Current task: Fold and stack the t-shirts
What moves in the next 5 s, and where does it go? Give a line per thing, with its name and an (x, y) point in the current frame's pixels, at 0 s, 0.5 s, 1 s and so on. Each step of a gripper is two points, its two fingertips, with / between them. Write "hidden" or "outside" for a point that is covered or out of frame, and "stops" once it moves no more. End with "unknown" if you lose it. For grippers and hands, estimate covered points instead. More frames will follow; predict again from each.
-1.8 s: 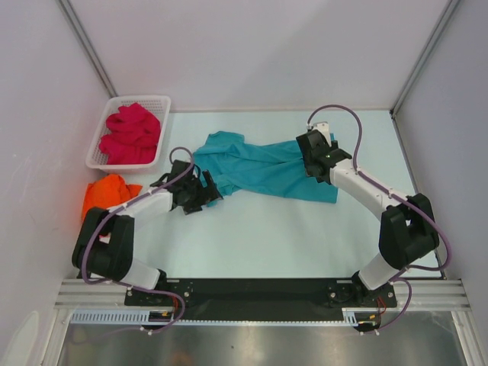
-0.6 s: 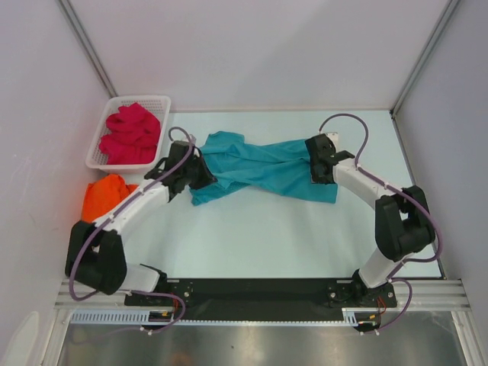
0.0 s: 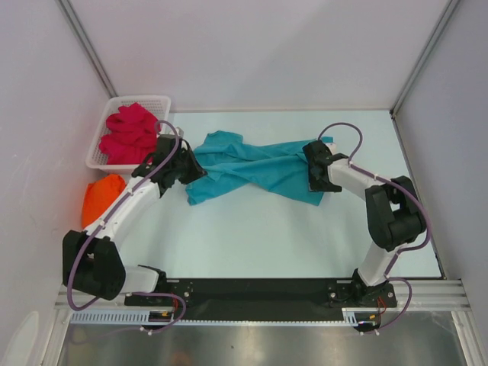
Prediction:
teal t-shirt: (260, 167) (260, 167) (258, 162) (251, 143) (251, 160) (259, 159) (256, 115) (254, 119) (256, 154) (255, 163) (252, 166)
robot's left gripper: (205, 173)/(205, 173) (204, 173)/(204, 173) (204, 173)/(204, 173) (196, 123)/(196, 123) (164, 133)/(164, 133) (192, 92)/(192, 92) (182, 76)/(182, 76) (176, 113)/(176, 113) (184, 173)/(184, 173) (188, 190)/(188, 190) (198, 172)/(198, 172)
robot's right gripper: (319, 190)/(334, 190) (311, 198)/(324, 198) (313, 202)/(313, 202) (329, 133)/(329, 133) (378, 120)/(378, 120) (347, 104)/(347, 104) (355, 76)/(355, 76) (360, 116)/(360, 116) (336, 180)/(336, 180) (338, 188)/(338, 188) (326, 185)/(326, 185)

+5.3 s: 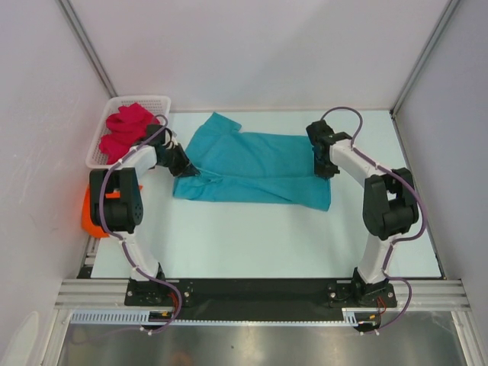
robot's left gripper: (199, 173)/(199, 173) (191, 171)/(205, 159) (196, 172)/(212, 160) (212, 181)/(227, 171) (216, 159)/(231, 149) (196, 174)/(214, 164) (195, 137)/(216, 132) (201, 125)/(220, 119) (187, 117)/(205, 107) (194, 130)/(209, 118) (197, 133)/(208, 123)
robot's right gripper: (327, 178)/(327, 178) (322, 172)/(331, 172) (319, 165)/(331, 165) (321, 170)/(333, 169) (322, 171)/(334, 170) (325, 177)/(337, 176) (323, 146)/(333, 149) (319, 138)/(328, 142) (323, 132)/(333, 136) (324, 136)/(333, 140) (324, 138)/(334, 142)

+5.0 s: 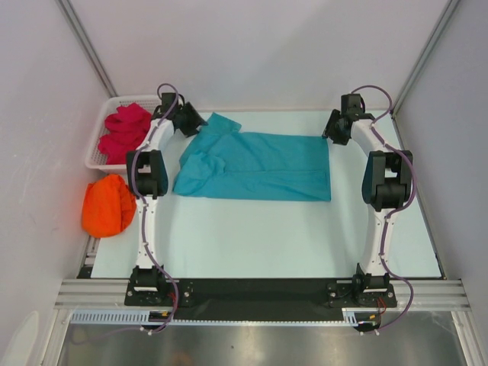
teal t-shirt: (252, 163) (252, 163) (252, 163) (252, 163) (252, 163) (252, 164) (252, 166) (251, 170) (251, 173) stops
robot's left gripper: (200, 132)/(207, 125) (204, 133)/(204, 133) (203, 131)/(203, 131) (202, 134)/(202, 134) (202, 134)/(202, 134) (200, 134)/(200, 134) (195, 123)/(195, 123) (191, 138)/(191, 138) (191, 150)/(191, 150) (188, 166)/(188, 166) (179, 175)/(195, 167)
robot's right gripper: (325, 138)/(334, 142) (331, 136)/(331, 136) (328, 132)/(338, 136) (324, 136)/(334, 140) (323, 137)/(323, 137) (323, 138)/(323, 138) (325, 128)/(325, 128) (323, 150)/(323, 150) (325, 157)/(325, 157) (329, 171)/(329, 171) (325, 175)/(333, 176)

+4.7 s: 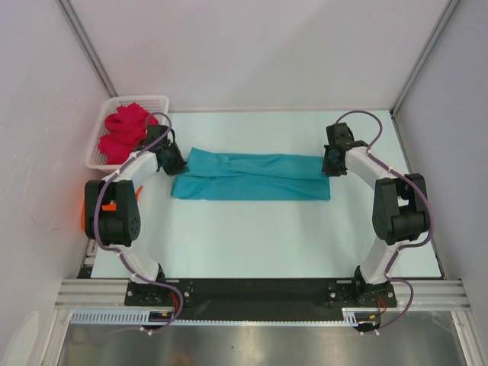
robot's left gripper: (187, 170)/(187, 170) (176, 171)/(195, 161) (182, 151)/(199, 141) (191, 159)/(208, 150) (187, 153)/(205, 144) (194, 149)/(200, 146) (198, 145)/(198, 145) (195, 145)/(200, 143) (196, 150)/(196, 150) (194, 142)/(194, 142) (193, 152)/(193, 152)

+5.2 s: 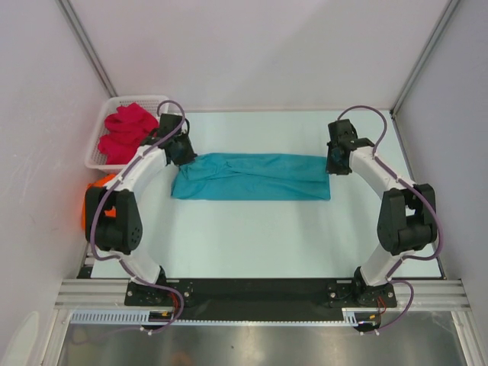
robot's left gripper: (194, 160)/(194, 160) (191, 179)/(191, 179) (189, 192)/(189, 192) (185, 207)/(189, 206) (178, 200)/(196, 193) (184, 182)/(200, 176) (177, 183)/(191, 177) (183, 185)/(189, 183) (183, 184)/(184, 183) stops
robot's right gripper: (332, 172)/(337, 173) (329, 175)/(334, 175) (326, 176)/(331, 176) (324, 176)/(329, 177) (322, 176)/(327, 176) (327, 173)/(333, 173) stops

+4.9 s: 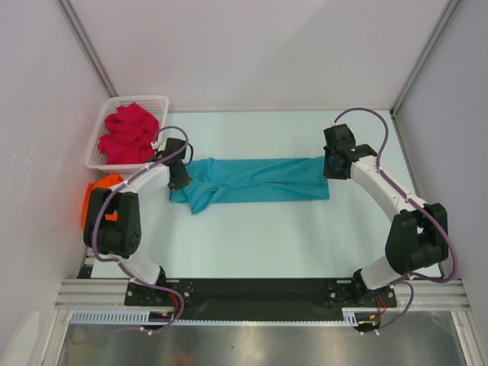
robot's left gripper: (181, 186)/(181, 186) (178, 166)/(178, 166) (174, 166)/(174, 166) (162, 171)/(185, 160) (161, 187)/(184, 175) (164, 185)/(186, 174) (164, 185)/(187, 174) (164, 185)/(187, 174) (165, 186)/(188, 175) (165, 186)/(188, 175) (162, 196)/(184, 184)
robot's right gripper: (329, 176)/(335, 176) (329, 176)/(335, 176) (330, 176)/(335, 176) (327, 176)/(336, 177) (312, 175)/(320, 175) (313, 178)/(320, 178) (318, 185)/(318, 185) (319, 183)/(319, 183) (324, 179)/(324, 179) (324, 187)/(330, 186) (318, 179)/(325, 179)

